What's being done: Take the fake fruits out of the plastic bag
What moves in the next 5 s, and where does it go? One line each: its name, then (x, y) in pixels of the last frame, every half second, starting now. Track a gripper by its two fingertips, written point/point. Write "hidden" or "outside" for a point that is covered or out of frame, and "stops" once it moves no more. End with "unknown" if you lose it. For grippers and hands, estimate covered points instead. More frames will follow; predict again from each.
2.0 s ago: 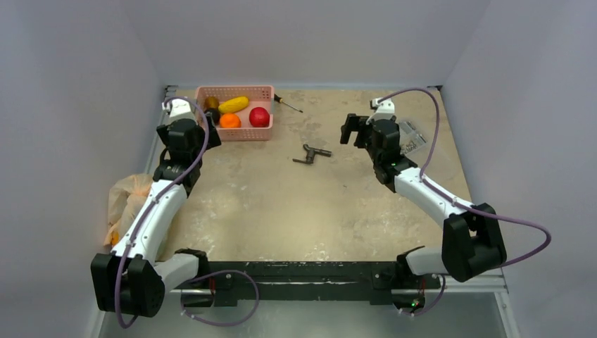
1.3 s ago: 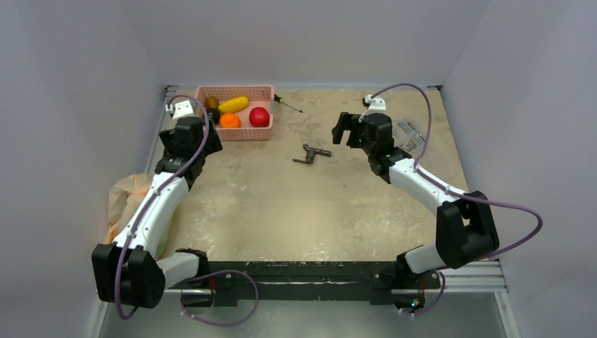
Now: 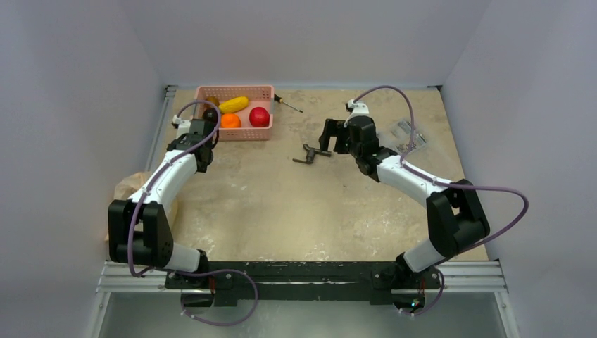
translucent plastic bag: (143, 211) (179, 209) (214, 207) (228, 207) (231, 205) (232, 203) (244, 198) (269, 192) (270, 193) (272, 191) (281, 181)
robot's left gripper: (175, 172)/(176, 172) (214, 170)/(215, 170) (263, 180)/(264, 180) (262, 181)/(280, 203) (215, 152)/(245, 166) (202, 147)/(235, 156) (213, 150)/(243, 162) (254, 155)/(274, 174) (264, 171)/(279, 190) (272, 177)/(275, 180) (273, 173)/(273, 173)
robot's right gripper: (320, 139)/(345, 139) (316, 143)/(341, 142) (315, 144)/(340, 143) (314, 144)/(339, 143) (263, 170)/(281, 158) (241, 176)/(262, 168) (253, 173)/(254, 173) (291, 167)/(292, 167) (291, 168)/(292, 168) (292, 166)/(293, 166) (319, 165)/(320, 165)

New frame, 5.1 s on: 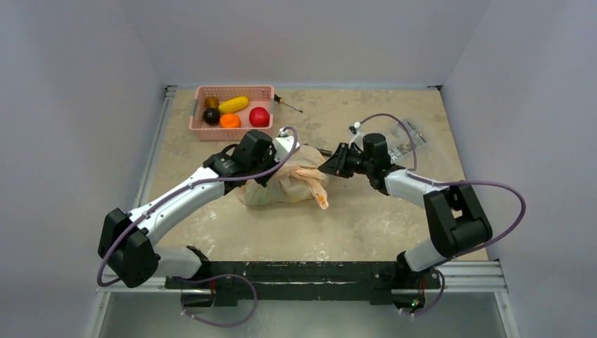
robot's left gripper: (272, 172)/(272, 173) (271, 173)/(271, 174) (271, 173)/(271, 174) (271, 173)/(271, 173) (273, 170)/(273, 171) (262, 159)/(277, 176) (272, 168)/(281, 178) stops
robot's right gripper: (319, 168)/(322, 169) (323, 158)/(338, 158) (302, 166)/(320, 161) (300, 170)/(312, 165) (328, 161)/(329, 161) (320, 167)/(321, 167) (302, 176)/(303, 175) (323, 170)/(324, 170) (323, 169)/(333, 165) (304, 174)/(314, 167) (308, 171)/(309, 170)

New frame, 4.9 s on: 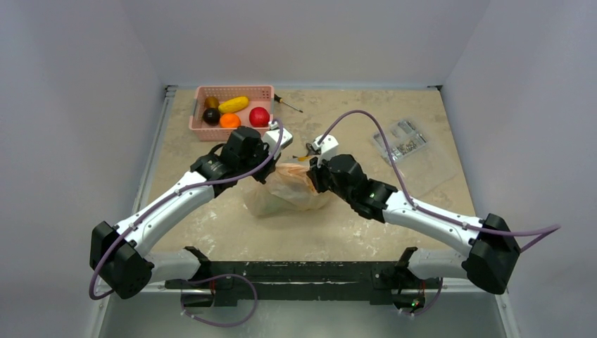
translucent plastic bag: (287, 188) (292, 187) (293, 188) (291, 188) (291, 186) (289, 184) (290, 184) (290, 185) (289, 186) (290, 186) (288, 162)
robot's left gripper: (274, 168)/(275, 169) (273, 168)/(273, 169) (272, 166)/(285, 180) (292, 159)/(307, 176) (294, 165)/(295, 165) (281, 152)/(282, 152) (283, 153)/(283, 153) (283, 153)/(284, 154) (282, 137)/(303, 160) (294, 143)/(306, 156) (252, 101)/(253, 101)
robot's right gripper: (308, 172)/(310, 170) (336, 164)/(337, 164) (324, 169)/(325, 169) (321, 167)/(322, 167) (331, 169)/(332, 169) (336, 173)/(344, 176) (319, 161)/(344, 163) (338, 158)/(340, 158) (335, 155)/(336, 155) (334, 156)/(335, 156) (338, 122)/(339, 122)

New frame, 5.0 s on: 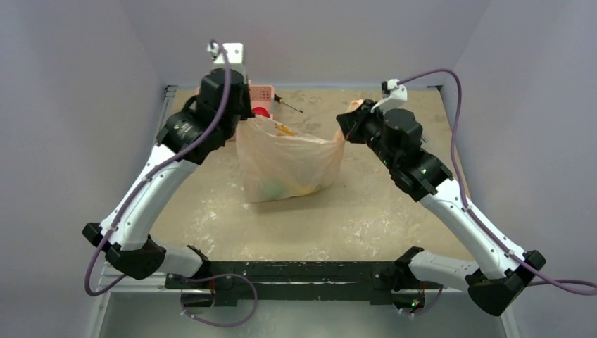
translucent plastic bag: (287, 160) (270, 157) (269, 173) (272, 179) (271, 181) (269, 181) (270, 183) (271, 184) (274, 183) (287, 172) (288, 180)
yellow fake banana: hidden hidden hidden hidden hidden (271, 185) (276, 187) (280, 190) (283, 192) hidden (303, 176)
robot's left gripper: (246, 97)/(247, 97) (222, 122)/(223, 122) (252, 165)/(253, 165) (262, 165)/(263, 165) (262, 170)/(263, 169) (252, 184)/(262, 180) (240, 141)/(264, 146) (272, 169)/(293, 176) (275, 172)/(276, 172) (253, 138)/(253, 138) (260, 150)/(260, 150)
robot's right gripper: (340, 115)/(341, 116) (305, 72)/(306, 72) (295, 98)/(316, 97) (325, 122)/(354, 124) (279, 163)/(304, 168) (286, 172)/(287, 172) (292, 188)/(293, 187) (295, 186)/(296, 186) (300, 186)/(301, 185) (339, 167)/(340, 167) (331, 161)/(349, 155)

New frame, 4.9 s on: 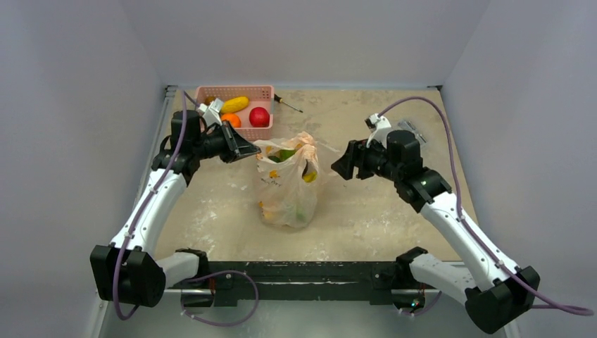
translucent plastic bag: (288, 180) (287, 180) (285, 181) (284, 180) (284, 177) (284, 176) (280, 181) (277, 188) stops
yellow fake banana: (303, 176) (303, 176) hidden hidden (287, 186) hidden (285, 189) stops
robot's left gripper: (260, 150)/(260, 149) (251, 160)/(262, 153) (264, 176)/(277, 162) (266, 171)/(277, 155) (262, 170)/(273, 152) (267, 180)/(276, 158) (270, 161)/(270, 160) (267, 173)/(267, 173) (248, 180)/(258, 178) (228, 143)/(254, 157) (259, 140)/(266, 148)
robot's right gripper: (333, 165)/(348, 161) (316, 184)/(327, 160) (291, 193)/(301, 172) (292, 173)/(306, 159) (289, 181)/(290, 179) (287, 188)/(287, 187) (275, 247)/(276, 246) (281, 259)/(294, 231) (301, 200)/(327, 179) (288, 174)/(314, 161) (290, 159)/(297, 155)

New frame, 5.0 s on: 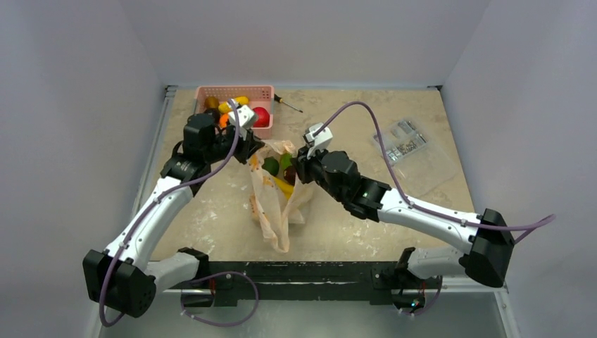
translucent plastic bag: (279, 190) (280, 181) (283, 175) (285, 174) (285, 175) (307, 189) (322, 200) (316, 206) (311, 212) (305, 219) (300, 226)
dark red fake fruit: (292, 175) (293, 175) (296, 175) (297, 176) (299, 177) (316, 179) (330, 181) hidden hidden hidden hidden
yellow fake banana: (284, 187) (286, 187) (293, 189) (295, 190) (296, 190) (312, 193) (325, 197) (320, 201) (316, 205) (312, 207) hidden
robot's left gripper: (263, 142)/(264, 143) (249, 130)/(250, 130) (245, 135)/(245, 134) (225, 160)/(248, 159) (278, 159)/(297, 169) (278, 204)/(286, 207) (319, 199)/(327, 203) (289, 226)/(296, 229) (285, 237)/(297, 243) (308, 203)/(327, 215) (314, 214)/(329, 223)
robot's right gripper: (292, 157)/(294, 156) (310, 151)/(310, 151) (324, 150)/(323, 152) (312, 151)/(330, 155) (309, 176)/(333, 181) (333, 199)/(334, 200) (355, 198)/(356, 199) (345, 206)/(346, 206) (341, 220)/(343, 220) (328, 216)/(346, 218) (328, 218)/(336, 219)

